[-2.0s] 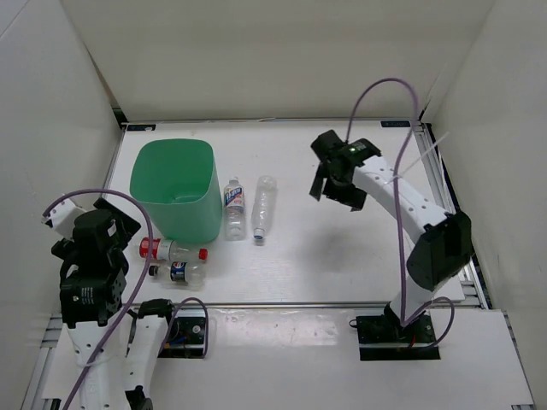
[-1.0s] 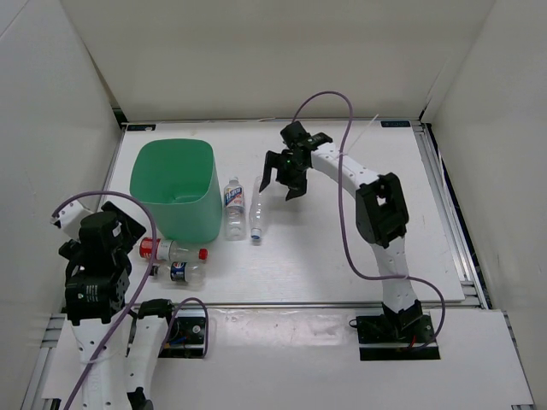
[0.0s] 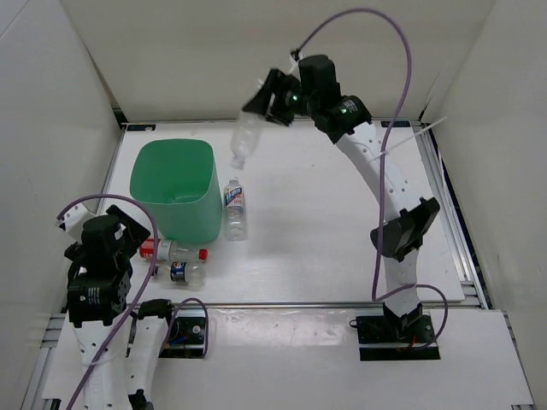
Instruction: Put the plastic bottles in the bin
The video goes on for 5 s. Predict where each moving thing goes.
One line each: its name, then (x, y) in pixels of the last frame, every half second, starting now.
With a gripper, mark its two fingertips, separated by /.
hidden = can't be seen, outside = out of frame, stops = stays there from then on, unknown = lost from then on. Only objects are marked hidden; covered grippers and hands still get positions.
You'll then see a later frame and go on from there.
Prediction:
clear unlabeled bottle: (248, 126) (170, 164) (156, 196) (170, 201) (182, 200) (187, 199) stops
bottle with blue and orange label: (234, 209) (234, 209) (234, 209) (234, 209) (234, 209) (234, 210) (234, 213) (250, 215) (244, 201) (259, 178) (259, 178)
robot's left gripper: (107, 251)/(134, 226) (119, 256)/(147, 234) (117, 255)/(143, 231) (121, 260)/(143, 233) stops
robot's right gripper: (243, 110)/(257, 117) (166, 144)/(193, 139) (282, 90)/(306, 100) (250, 189)/(270, 201) (234, 198)/(254, 208) (231, 199)/(249, 210) (231, 207)/(240, 213) (256, 208)/(263, 211) (252, 148)/(252, 148) (252, 162)/(274, 171) (265, 135)/(278, 158)

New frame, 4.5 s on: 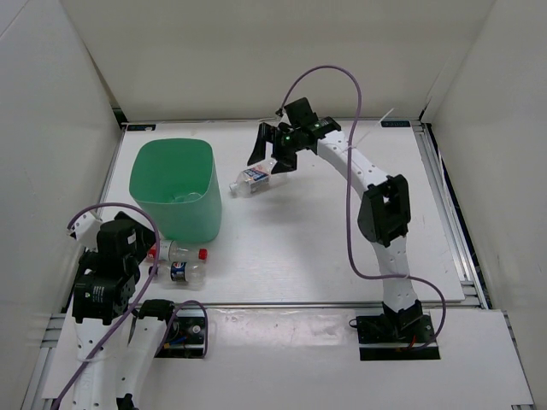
bottle with blue and orange label: (259, 178) (259, 178) (259, 178) (259, 178) (259, 177) (257, 173) (263, 187) (269, 185) (271, 165) (241, 135) (195, 150)
robot's left gripper: (122, 257)/(144, 231) (122, 260)/(145, 234) (121, 264)/(143, 237) (119, 267)/(141, 239) (117, 267)/(139, 239) (116, 269)/(138, 241) (117, 268)/(138, 240) (114, 266)/(133, 236) (116, 256)/(136, 227) stops
robot's right gripper: (250, 163)/(272, 171) (266, 136)/(280, 159) (258, 137)/(267, 164) (263, 152)/(272, 177) (267, 158)/(275, 183) (267, 160)/(272, 177) (270, 174)/(277, 190) (276, 171)/(286, 186) (280, 148)/(291, 163) (254, 114)/(264, 129) (207, 133)/(221, 140)

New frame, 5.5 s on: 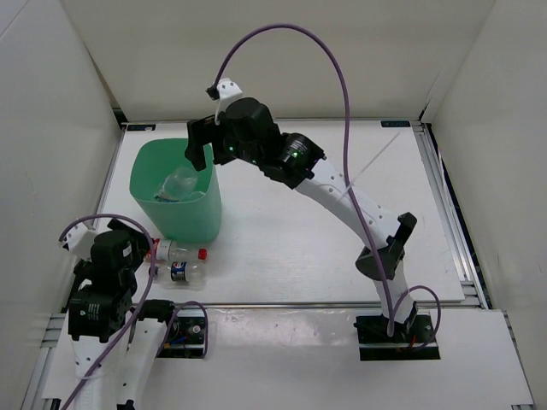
bottle with blue and orange label: (177, 185) (186, 189) stops
small bottle with black cap: (179, 272) (179, 272) (180, 267) (179, 262) (148, 220) (152, 162) (179, 176) (187, 186) stops
bottle with red cap and label: (170, 250) (170, 250) (170, 248) (168, 244) (168, 245) (168, 245) (168, 245) (168, 245) (167, 245) (166, 241) (166, 239)
robot's left gripper: (118, 261)/(140, 234) (148, 264)/(161, 236) (175, 272)/(181, 244) (185, 273)/(187, 257) (157, 230)/(155, 211) (138, 156)/(152, 136) (119, 187)/(125, 155) (161, 247)/(154, 221) (168, 254)/(162, 229) (166, 254)/(161, 229) (165, 249)/(162, 234)
robot's right gripper: (188, 151)/(219, 139) (228, 127)/(264, 115) (256, 146)/(289, 138) (269, 141)/(302, 136) (275, 142)/(307, 140) (274, 140)/(305, 139) (285, 139)/(317, 139) (285, 145)/(317, 145) (295, 148)/(326, 148) (297, 152)/(328, 151) (298, 153)/(330, 152)

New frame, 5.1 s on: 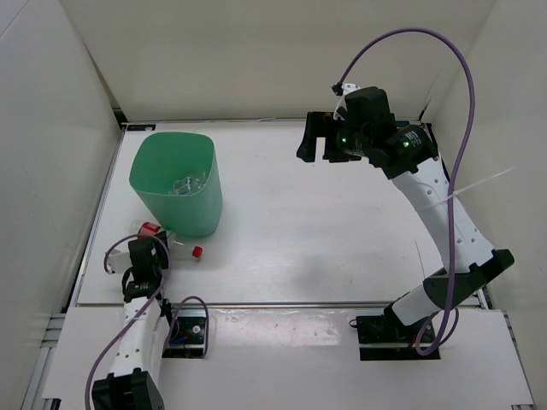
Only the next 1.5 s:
bottle with red cap and label: (166, 239) (151, 217) (151, 173) (162, 143)
robot's left gripper: (165, 248)/(163, 233) (154, 233)/(152, 216) (121, 160)/(127, 143) (138, 139)/(163, 120)
robot's right gripper: (298, 153)/(330, 152) (294, 157)/(325, 157) (291, 159)/(321, 160) (302, 162)/(332, 164)

